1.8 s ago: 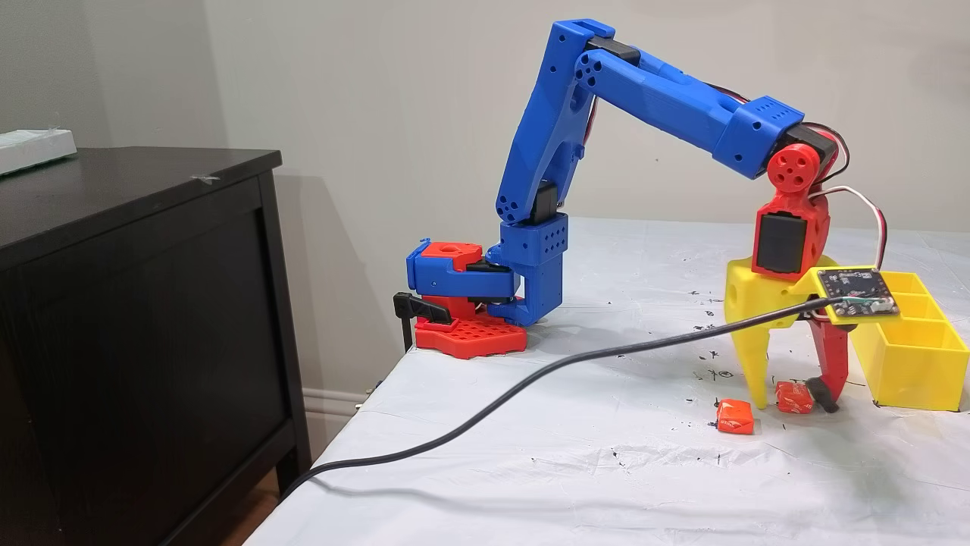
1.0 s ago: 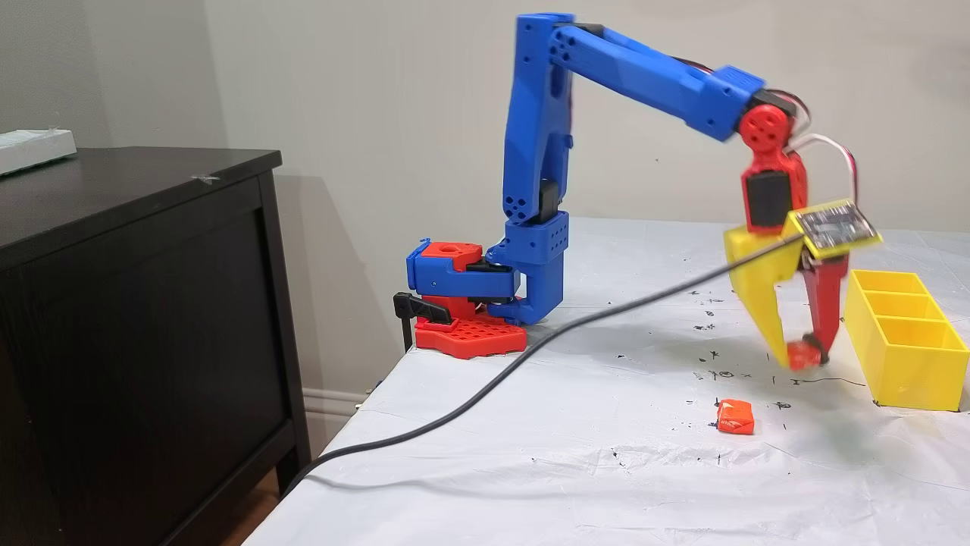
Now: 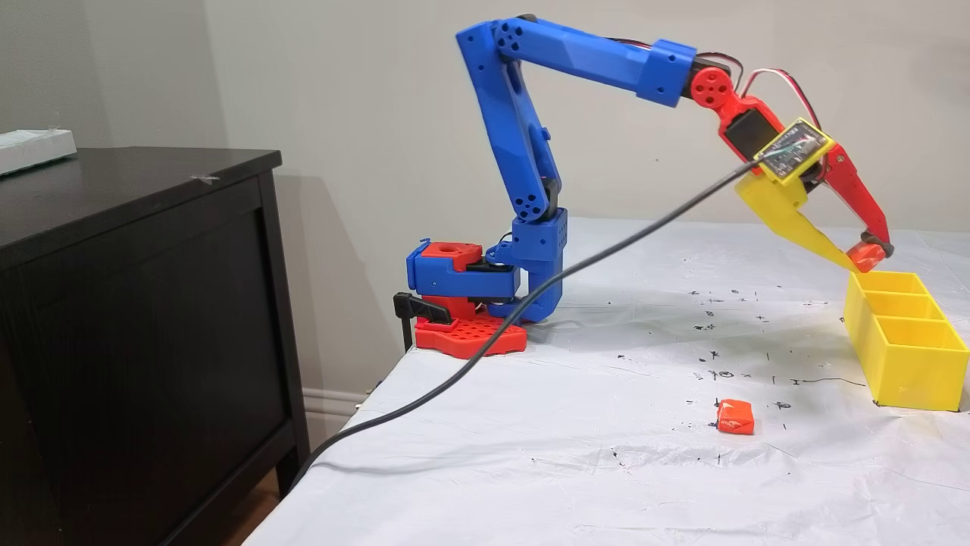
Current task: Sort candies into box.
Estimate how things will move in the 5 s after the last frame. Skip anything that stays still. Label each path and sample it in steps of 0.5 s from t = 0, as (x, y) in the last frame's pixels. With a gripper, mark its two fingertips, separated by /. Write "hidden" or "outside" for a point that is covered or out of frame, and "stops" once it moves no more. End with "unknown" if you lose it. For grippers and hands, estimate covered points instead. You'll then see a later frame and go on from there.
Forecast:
yellow and red gripper: (858, 271)/(888, 253) (865, 278)/(907, 253) (872, 284)/(926, 253) (872, 288)/(928, 256) (842, 278)/(859, 270) (787, 299)/(798, 295) (739, 348)/(755, 346) (709, 381)/(774, 381) (704, 397)/(790, 398) (704, 413)/(784, 414) (711, 423)/(767, 425)

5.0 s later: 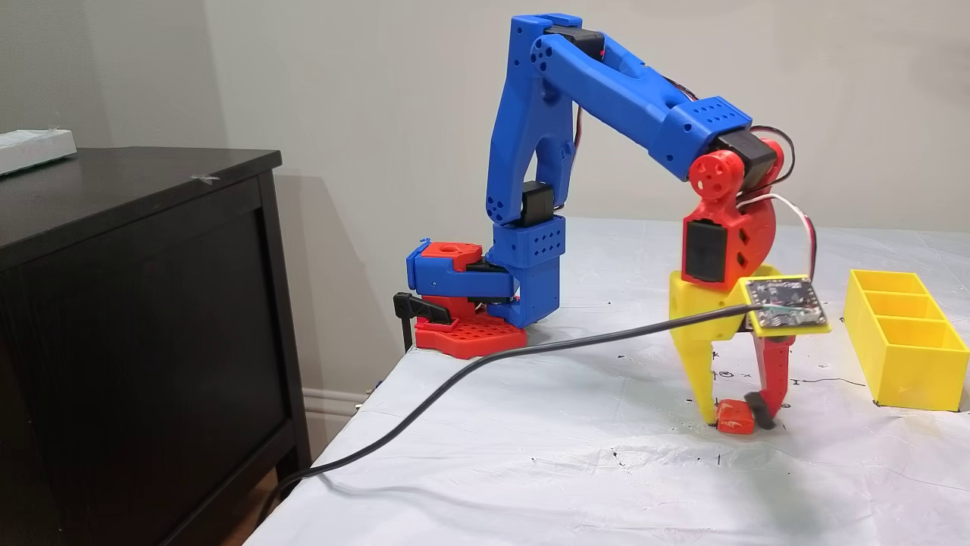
orange wrapped candy: (735, 416) (747, 409) (850, 299) (903, 270) (903, 286) (902, 301) (902, 311) hidden hidden hidden hidden
yellow and red gripper: (711, 423)/(767, 425) (727, 420)/(765, 417) (837, 312)/(876, 300) (887, 281)/(928, 267) (887, 296)/(927, 284) (887, 312)/(926, 302) (887, 322)/(943, 306) (872, 313)/(941, 291) (831, 292)/(874, 276) (789, 271)/(806, 261) (768, 247)/(774, 240)

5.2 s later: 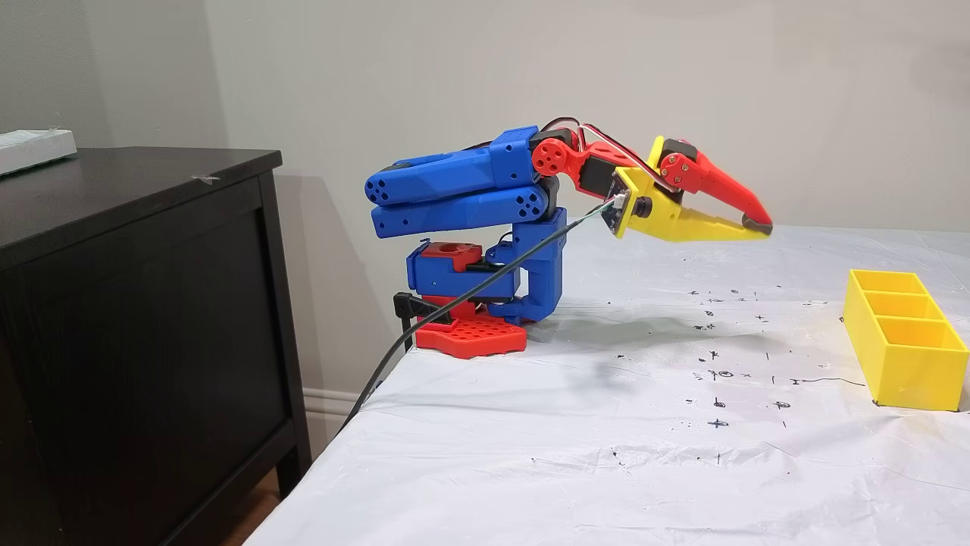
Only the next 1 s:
yellow and red gripper: (765, 237)/(770, 231) (727, 296)/(735, 287) (700, 320)/(708, 314)

